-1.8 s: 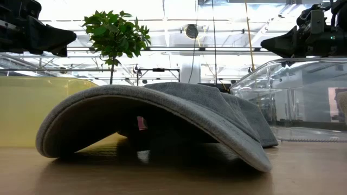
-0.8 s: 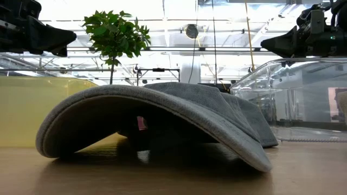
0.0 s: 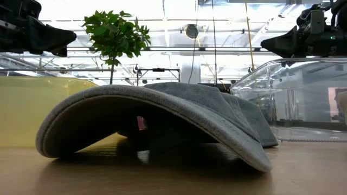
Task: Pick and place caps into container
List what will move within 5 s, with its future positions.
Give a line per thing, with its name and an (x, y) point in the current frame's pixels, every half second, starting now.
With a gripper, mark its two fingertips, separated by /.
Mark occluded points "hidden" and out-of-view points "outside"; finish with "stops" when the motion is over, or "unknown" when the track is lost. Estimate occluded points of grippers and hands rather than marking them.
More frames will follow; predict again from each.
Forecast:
maroon cap: (152, 115) (152, 115) (152, 115) (152, 115) (152, 115) (152, 115) (152, 115) (152, 115) (152, 115) (152, 115) (155, 94)
robot's left gripper: (76, 35)/(74, 34) (76, 35)/(74, 34) (76, 31)/(74, 30) outside outside (131, 4)/(131, 3) (144, 59)/(145, 58) (142, 93)/(143, 96) (140, 113)/(141, 116) (139, 119)/(139, 121) (148, 104)/(148, 104)

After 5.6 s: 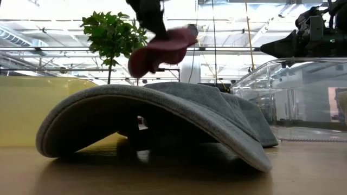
maroon cap: (162, 51) (180, 31) (188, 37) (201, 47) (200, 49) (199, 51) (213, 48) (243, 37) (274, 34) (288, 69) (294, 87)
robot's left gripper: (171, 40)/(171, 40) (189, 15)/(189, 15) (198, 19)/(198, 19) (208, 32)/(208, 32) (207, 34)/(207, 34) (207, 35)/(207, 35) (207, 34)/(208, 34) (190, 16)/(190, 11) (179, 24)/(179, 19) (177, 22)/(175, 17) (177, 22)/(175, 17)
robot's right gripper: (263, 58)/(263, 58) (263, 58)/(263, 58) (262, 58)/(262, 58) (258, 31)/(257, 32) (231, 10)/(225, 18) (212, 26)/(210, 31) (218, 28)/(218, 28) (265, 13)/(265, 13) outside (292, 39)/(292, 39) (298, 45)/(298, 45)

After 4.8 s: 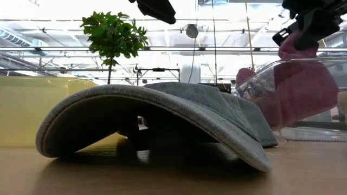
maroon cap: (291, 88) (297, 86) (296, 86) (296, 87) (296, 87) (295, 88) (295, 95) (295, 98) stops
robot's right gripper: (291, 48)/(291, 48) (305, 34)/(305, 34) (297, 42)/(297, 42) (297, 43)/(296, 44) (294, 52)/(288, 56) (300, 43)/(284, 53) (300, 20)/(285, 32) (285, 54)/(274, 60) (298, 80)/(289, 84) (295, 85)/(288, 89) (282, 38)/(272, 44)

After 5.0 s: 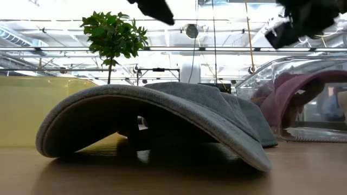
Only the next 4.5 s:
robot's left gripper: (175, 24)/(173, 20) outside outside outside outside outside outside outside outside outside
robot's right gripper: (282, 38)/(272, 44) outside (270, 22)/(270, 22) (270, 21)/(270, 21) (271, 18)/(271, 18) (271, 15)/(271, 15) (271, 16)/(271, 16) (270, 21)/(270, 21) stops

